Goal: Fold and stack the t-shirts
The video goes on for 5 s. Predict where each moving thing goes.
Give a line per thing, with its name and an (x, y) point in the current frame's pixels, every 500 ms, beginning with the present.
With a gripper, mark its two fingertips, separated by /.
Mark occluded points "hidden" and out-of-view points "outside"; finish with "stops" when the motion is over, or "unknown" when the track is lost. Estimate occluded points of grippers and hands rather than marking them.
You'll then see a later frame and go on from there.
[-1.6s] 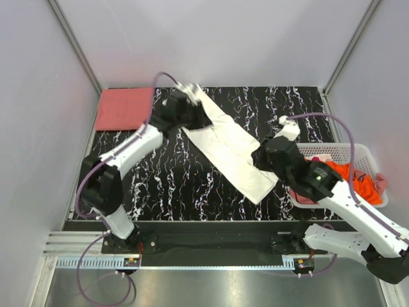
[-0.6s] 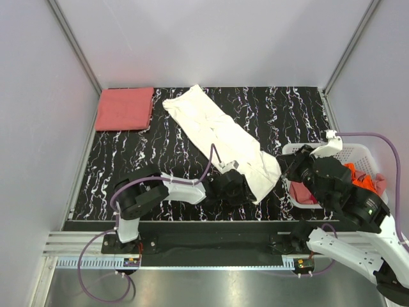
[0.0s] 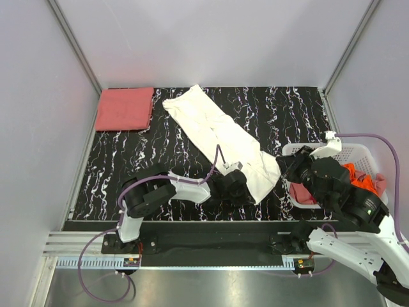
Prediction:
white t-shirt: (222, 142) (217, 155) (213, 166) (213, 166) (211, 160) (209, 154) stops
robot's left gripper: (254, 202)/(254, 202) (207, 224)/(207, 224) (188, 212)/(198, 212) (175, 137)/(182, 135) (179, 129)/(185, 128) (183, 115)/(188, 114) (167, 128)/(176, 126) (169, 196)/(180, 195) (175, 204)/(186, 202) (179, 203)/(186, 202) (181, 207)/(185, 206)
robot's right gripper: (277, 157)/(279, 158) (261, 166)/(263, 166) (248, 171)/(252, 172) (243, 167)/(246, 167) (237, 161)/(240, 162) (237, 154)/(239, 154) (233, 178)/(238, 180) (237, 203)/(244, 206) (238, 207)/(244, 210) (238, 204)/(245, 208) (241, 205)/(242, 206)

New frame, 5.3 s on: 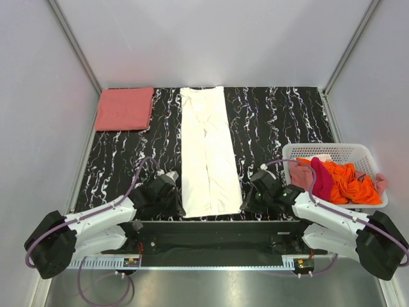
white t-shirt: (208, 156) (209, 158) (209, 155) (208, 150) (207, 144) (206, 135) (206, 132) (206, 131) stops
robot's left gripper: (185, 213)/(185, 213) (187, 217)/(187, 217) (187, 217)/(187, 217) (188, 214)/(188, 214) (188, 182)/(188, 182) (185, 144)/(185, 144) (183, 133)/(183, 133) (177, 131)/(181, 130) (182, 141)/(185, 141) (181, 128)/(185, 127) (172, 144)/(179, 142)
robot's right gripper: (242, 208)/(242, 208) (240, 213)/(246, 215) (242, 213)/(248, 215) (244, 211)/(244, 211) (233, 180)/(233, 180) (228, 143)/(228, 143) (227, 128)/(227, 128) (225, 125)/(229, 125) (226, 129)/(227, 129) (222, 128)/(224, 128) (227, 127)/(234, 128)

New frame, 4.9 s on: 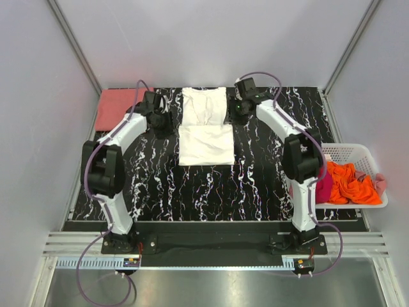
white t-shirt: (206, 129) (206, 129) (206, 129) (206, 149) stops
robot's left gripper: (172, 138)/(179, 136) (178, 163)/(185, 161) (183, 163)/(183, 163) (173, 182)/(176, 182) (178, 161)/(184, 160) (181, 145)/(186, 144) (170, 145)/(178, 144) (175, 193)/(185, 191) (179, 193)/(188, 190) (184, 192)/(184, 192) (183, 192)/(183, 192)
robot's right gripper: (225, 123)/(232, 124) (230, 151)/(237, 152) (232, 163)/(232, 163) (236, 182)/(237, 182) (233, 164)/(235, 164) (226, 146)/(228, 147) (229, 143)/(237, 143) (236, 173)/(247, 178) (233, 184)/(243, 188) (235, 185)/(239, 187) (237, 186)/(237, 186)

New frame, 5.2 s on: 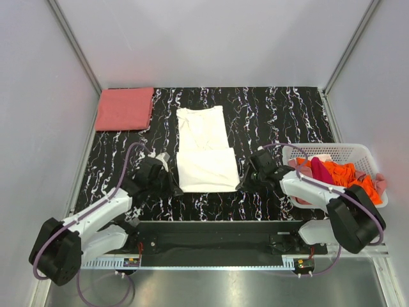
white t-shirt: (206, 152) (205, 146) (205, 138) (203, 130) stops
robot's left gripper: (182, 192)/(182, 192) (185, 177)/(185, 177) (176, 132)/(176, 132) (176, 109)/(177, 109) (167, 113)/(171, 111) (181, 117)/(185, 116) (181, 109)/(184, 108) (178, 107)/(181, 106) (169, 101)/(174, 98) (175, 146)/(181, 143) (178, 147)/(181, 145)
robot's right gripper: (238, 188)/(238, 188) (237, 170)/(237, 170) (231, 123)/(231, 123) (223, 106)/(223, 106) (228, 107)/(234, 109) (227, 113)/(229, 113) (219, 106)/(219, 106) (219, 108)/(219, 108) (221, 98)/(224, 100) (226, 126)/(230, 128) (227, 133)/(231, 134)

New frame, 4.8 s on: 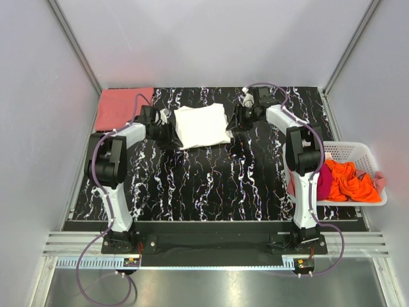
white t-shirt: (203, 127) (202, 129) (200, 138) (200, 141) (200, 141) (200, 141) (200, 141) (199, 140) (192, 136) (186, 132) (175, 126)
robot's left gripper: (176, 148)/(182, 145) (179, 145)/(179, 145) (168, 150)/(168, 150) (161, 150)/(166, 150) (169, 151)/(173, 151) (198, 142)/(204, 142) (171, 125)/(179, 124) (172, 133)/(182, 132) (178, 131)/(185, 130) (185, 132)/(185, 132) (167, 111)/(167, 111)
robot's right gripper: (227, 130)/(232, 131) (226, 139)/(226, 139) (222, 159)/(222, 159) (223, 154)/(225, 154) (219, 159)/(221, 160) (229, 152)/(233, 154) (224, 151)/(231, 154) (224, 146)/(231, 149) (224, 146)/(231, 148) (224, 143)/(231, 146) (224, 141)/(231, 144)

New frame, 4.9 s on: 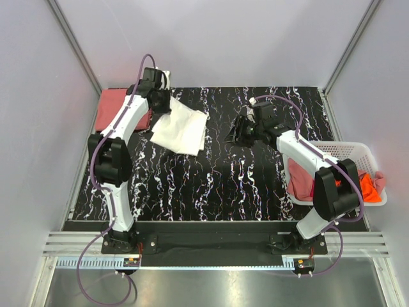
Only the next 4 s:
white t-shirt: (180, 128) (147, 110) (139, 107) (134, 108) (130, 109) (126, 109) stops
robot's left gripper: (169, 112)/(169, 112) (139, 91)/(139, 91) (123, 90)/(123, 90) (113, 93)/(113, 93) (103, 102)/(104, 102) (97, 99)/(113, 100) (162, 93)/(181, 96) (175, 137)/(193, 145) (175, 136)/(193, 143)
robot's right gripper: (224, 141)/(231, 144) (223, 135)/(230, 138) (222, 130)/(229, 132) (223, 130)/(230, 132) (223, 129)/(230, 131) (223, 129)/(231, 131) (228, 121)/(244, 126) (247, 130)/(264, 135) (250, 130)/(267, 136)

